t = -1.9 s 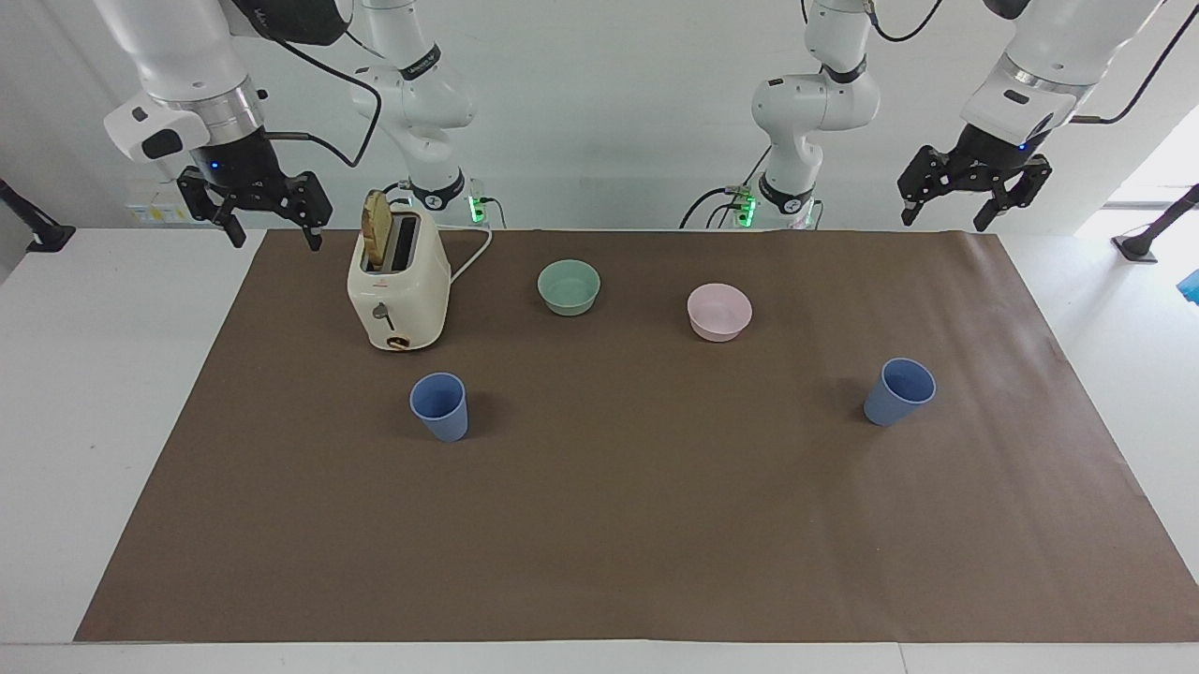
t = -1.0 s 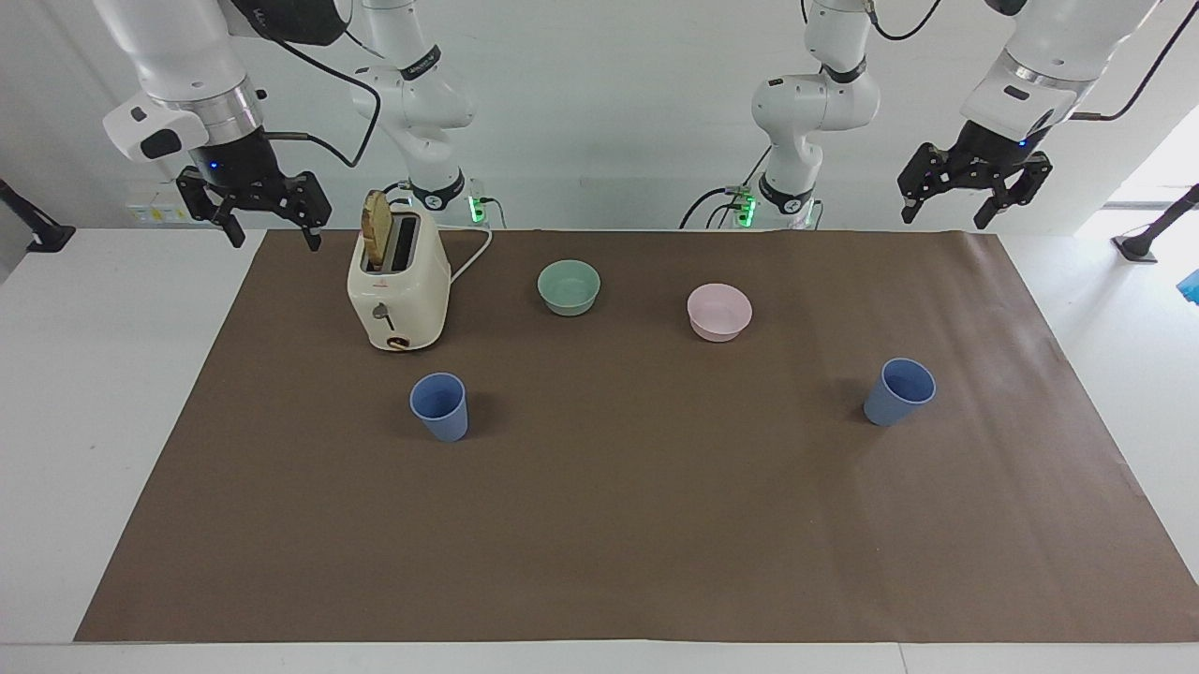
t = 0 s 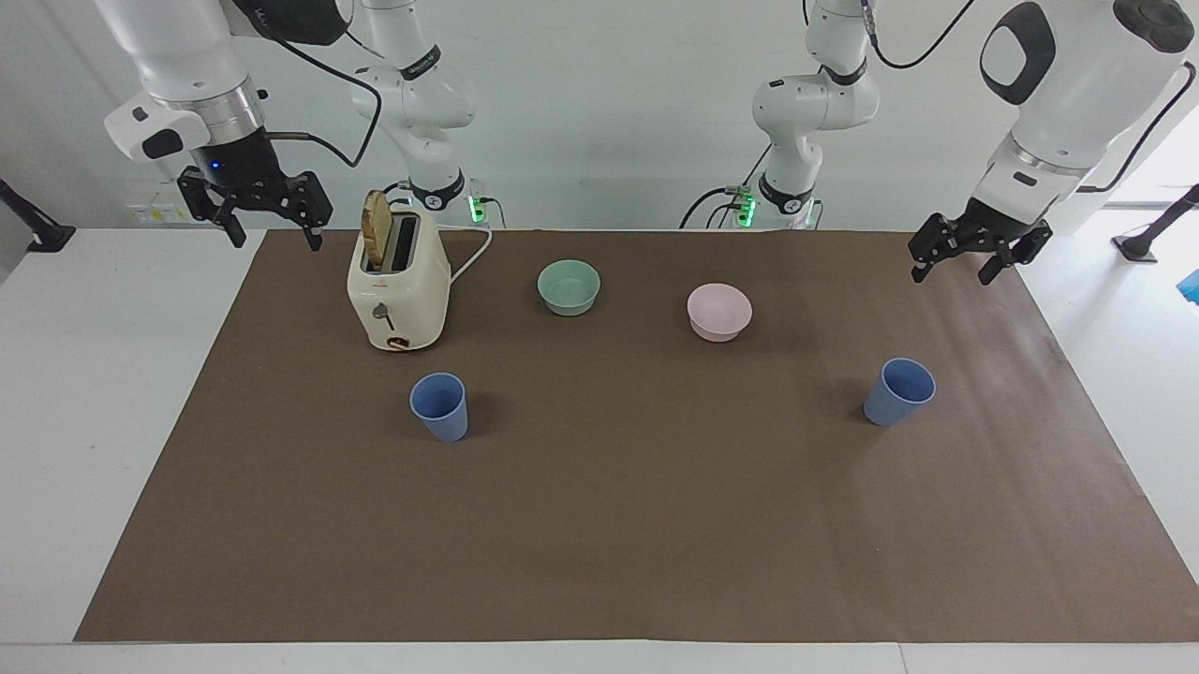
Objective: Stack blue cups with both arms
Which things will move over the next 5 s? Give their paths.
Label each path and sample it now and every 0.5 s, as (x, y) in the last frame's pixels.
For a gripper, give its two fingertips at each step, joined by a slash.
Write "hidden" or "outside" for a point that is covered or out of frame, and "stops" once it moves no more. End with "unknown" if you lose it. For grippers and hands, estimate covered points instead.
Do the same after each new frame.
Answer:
blue cup: (899, 391) (899, 391) (899, 391) (899, 391) (877, 389) (777, 377) (689, 371) (663, 381) (650, 381) stops
robot's left gripper: (920, 277)/(983, 278) (942, 351)/(997, 347) (918, 382)/(966, 375) (914, 388)/(936, 385) (921, 392)/(923, 391) (803, 372)/(805, 372) (696, 368)/(698, 368) (676, 381)/(678, 381) (668, 377)/(670, 377) (668, 375)/(671, 375) (667, 380)/(704, 374)

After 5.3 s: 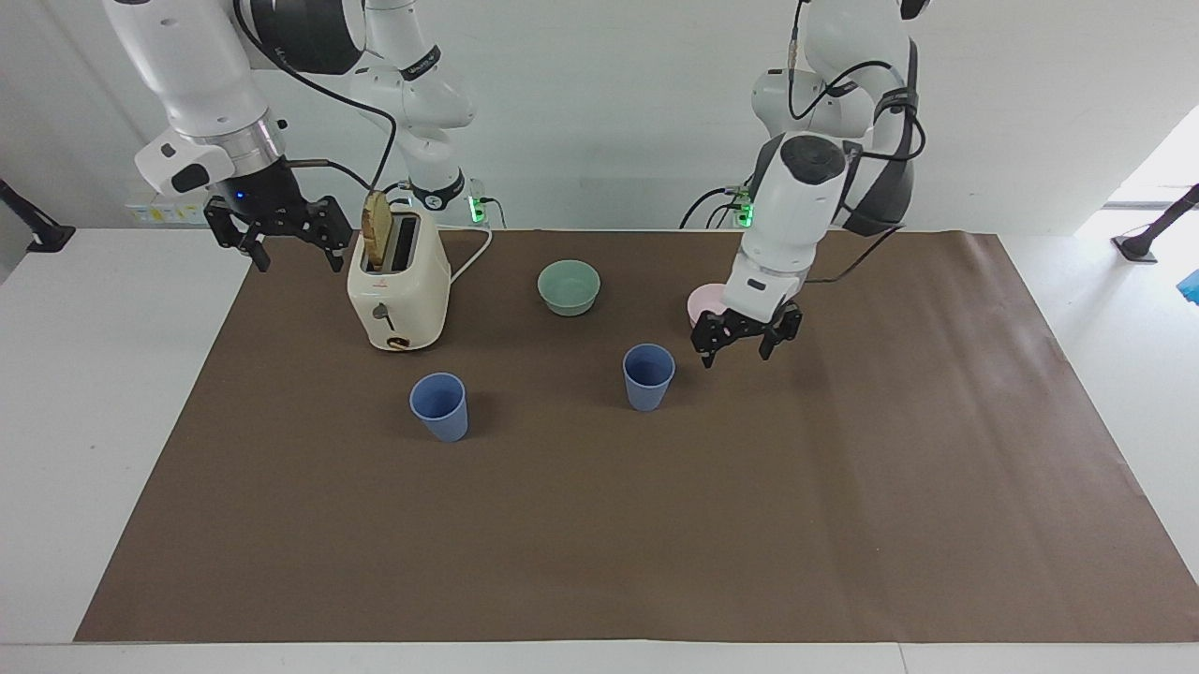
blue cup: (440, 406) (440, 406) (440, 406) (440, 406) (440, 406) (440, 407) (469, 398) (513, 381) (604, 340) (643, 330) (650, 334)
robot's left gripper: (713, 364)/(766, 356) (811, 319)/(870, 319) (876, 316)/(936, 319) (902, 262)/(968, 265) (905, 234)/(972, 238) (911, 209)/(981, 213) stops
robot's right gripper: (268, 267)/(336, 268) (317, 343)/(381, 339) (347, 396)/(407, 390) (381, 403)/(438, 395) (388, 408)/(440, 400) (414, 414)/(423, 413) (421, 414)/(423, 414) (516, 369)/(518, 369) (587, 337)/(589, 337) (621, 322)/(624, 322) (624, 338)/(626, 338)

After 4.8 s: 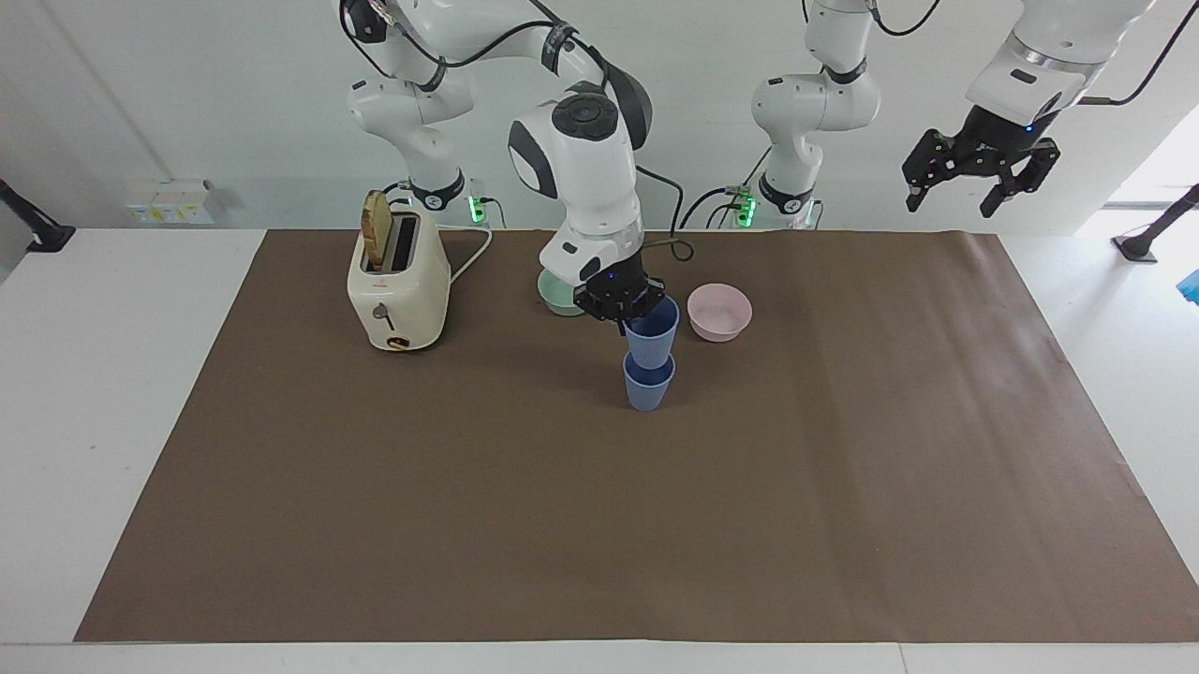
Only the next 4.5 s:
blue cup: (650, 331) (650, 337) (648, 349) (650, 358) (650, 367) stops
robot's right gripper: (624, 331)/(626, 331) (624, 342)/(627, 342) (622, 350)/(624, 350) (625, 360)/(628, 360) (609, 361)/(642, 359) (575, 364)/(631, 363) (491, 354)/(552, 352) (429, 337)/(493, 337) (373, 329)/(440, 329) (289, 302)/(357, 305)

